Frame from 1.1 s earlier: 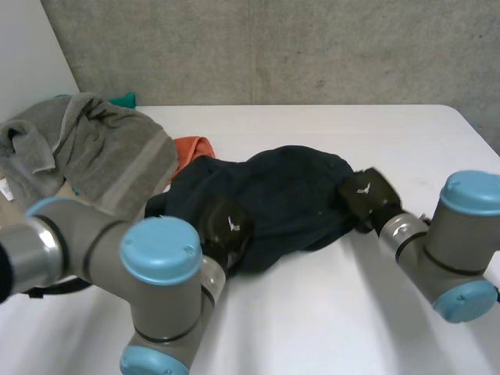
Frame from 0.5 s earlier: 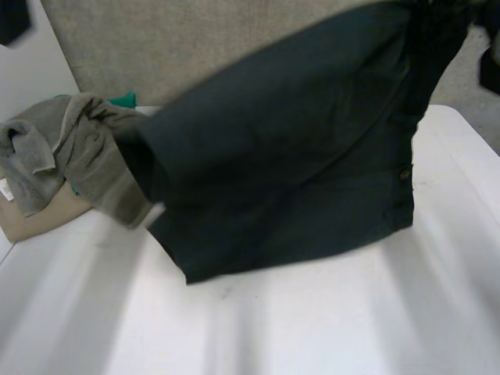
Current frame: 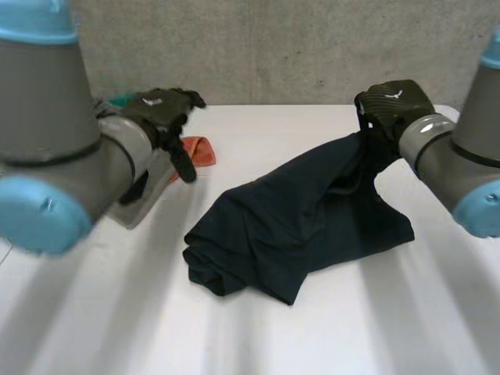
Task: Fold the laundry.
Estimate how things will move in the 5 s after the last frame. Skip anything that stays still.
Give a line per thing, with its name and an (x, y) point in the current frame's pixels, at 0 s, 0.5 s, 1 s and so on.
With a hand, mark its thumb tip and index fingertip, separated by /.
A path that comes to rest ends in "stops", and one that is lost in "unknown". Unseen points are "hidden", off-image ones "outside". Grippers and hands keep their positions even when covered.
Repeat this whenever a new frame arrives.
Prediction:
dark navy shorts: (294, 219) (290, 208) (286, 197) (280, 194) (280, 199) (275, 187) (274, 182) (286, 234) (277, 178) (269, 133) (274, 152)
left robot hand: (190, 178)/(203, 105) (210, 148)/(222, 99) (230, 118)/(240, 93) (186, 80)/(202, 8) (209, 214)/(224, 176) (205, 248)/(217, 227) (216, 216)/(222, 197) (207, 253)/(218, 237) (195, 184)/(204, 167) (190, 136)/(197, 118) (195, 168)/(203, 151)
right robot hand: (369, 138)/(362, 123) (369, 138)/(363, 123) (370, 137)/(364, 122) (353, 128)/(348, 63) (401, 240)/(377, 200) (363, 220)/(352, 204) (366, 203)/(356, 185) (376, 265)/(363, 246) (364, 202)/(352, 181) (353, 152)/(343, 132) (351, 177)/(342, 158)

